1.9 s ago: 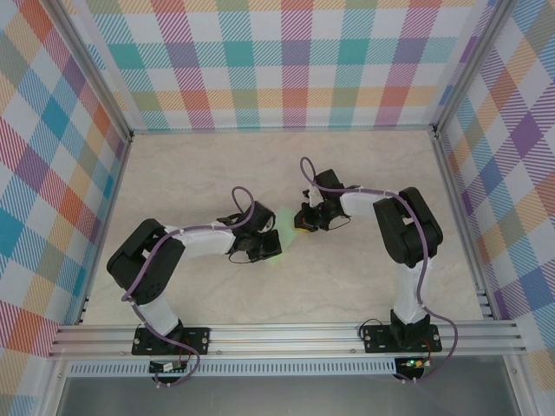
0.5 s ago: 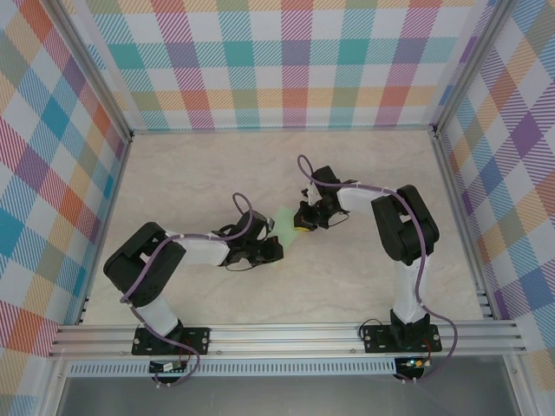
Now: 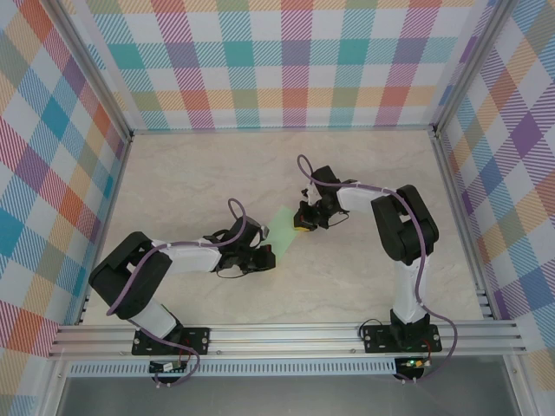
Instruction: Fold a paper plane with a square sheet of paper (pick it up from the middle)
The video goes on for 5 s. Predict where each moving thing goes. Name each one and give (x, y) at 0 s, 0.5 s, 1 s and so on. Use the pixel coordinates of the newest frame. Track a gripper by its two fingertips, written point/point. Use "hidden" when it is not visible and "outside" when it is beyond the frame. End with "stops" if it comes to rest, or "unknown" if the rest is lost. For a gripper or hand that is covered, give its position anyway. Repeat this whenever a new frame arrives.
robot's left gripper: (274, 265)/(274, 265) (253, 242)/(260, 240) (208, 248)/(226, 236) (196, 250)/(221, 233) (198, 251)/(223, 234) (218, 249)/(241, 234) (252, 251)/(267, 241) (267, 262)/(281, 253) (273, 258)/(285, 251) stops
robot's right gripper: (296, 228)/(296, 228) (294, 223)/(294, 223) (258, 228)/(260, 228) (258, 244)/(260, 244) (277, 261)/(279, 260) (280, 238)/(295, 237) (282, 233)/(295, 233) (285, 229)/(296, 233) stops

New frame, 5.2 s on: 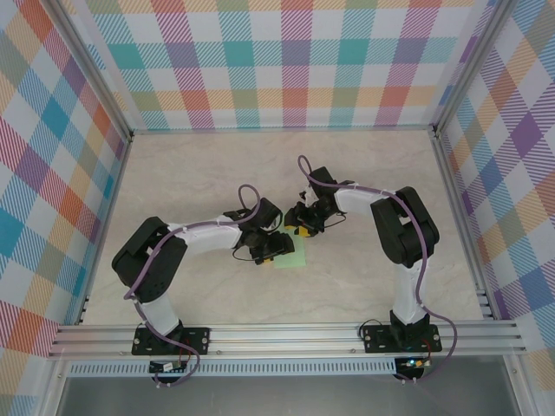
robot's left gripper: (273, 259)/(290, 253) (276, 257)/(291, 253) (279, 246)/(292, 241) (276, 248)/(288, 244) (281, 253)/(291, 249) (287, 248)/(296, 244) (287, 246)/(296, 242) (287, 247)/(292, 245) (287, 247)/(292, 245) (288, 247)/(293, 245) (292, 243)/(296, 242)
robot's right gripper: (286, 228)/(296, 233) (287, 228)/(296, 233) (287, 228)/(296, 233) (287, 228)/(296, 233) (287, 228)/(296, 233) (287, 228)/(296, 233) (298, 222)/(307, 228) (298, 235)/(305, 238) (295, 242)/(301, 245) (297, 240)/(299, 241) (299, 239)/(301, 240)

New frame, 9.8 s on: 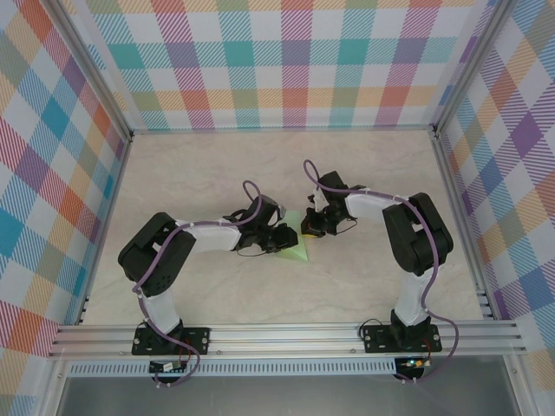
robot's right gripper: (302, 235)/(302, 235) (302, 236)/(302, 236) (302, 237)/(302, 237) (302, 237)/(302, 237) (302, 238)/(302, 238) (302, 237)/(305, 238) (304, 248)/(305, 249) (300, 254)/(301, 255) (302, 258)/(303, 258) (303, 261)/(305, 261) (303, 255)/(308, 257)

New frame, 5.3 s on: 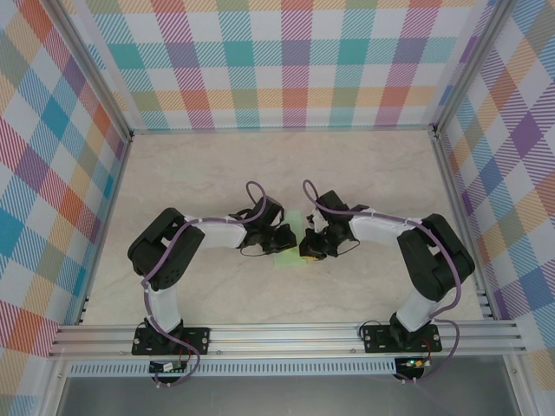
robot's left gripper: (293, 246)/(295, 245) (293, 245)/(294, 245) (292, 245)/(294, 244) (292, 245)/(294, 245) (292, 245)/(294, 244) (288, 241)/(291, 240) (288, 241)/(290, 240) (288, 241)/(290, 240) (287, 241)/(289, 240) (278, 237)/(280, 236) (268, 230)/(270, 230)
robot's right gripper: (300, 257)/(302, 257) (301, 262)/(302, 262) (302, 262)/(303, 263) (301, 259)/(302, 260) (302, 262)/(304, 262) (303, 262)/(304, 262) (301, 244)/(303, 245) stops

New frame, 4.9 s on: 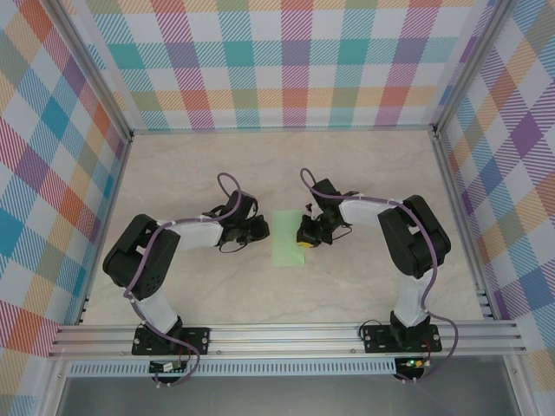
robot's left gripper: (265, 232)/(267, 232) (281, 240)/(283, 240) (281, 240)/(282, 240) (281, 241)/(282, 240) (281, 241)/(282, 240) (281, 241)/(282, 240) (282, 241)/(283, 241) (283, 241)/(284, 241) (283, 241)/(285, 240) (295, 244)/(296, 244) (296, 251)/(296, 251)
robot's right gripper: (299, 244)/(300, 245) (299, 244)/(300, 245) (297, 244)/(298, 245) (289, 251)/(290, 251) (293, 258)/(295, 259) (296, 259)/(298, 260) (303, 265)/(304, 265) (301, 254)/(303, 254) (302, 259)/(304, 259) stops

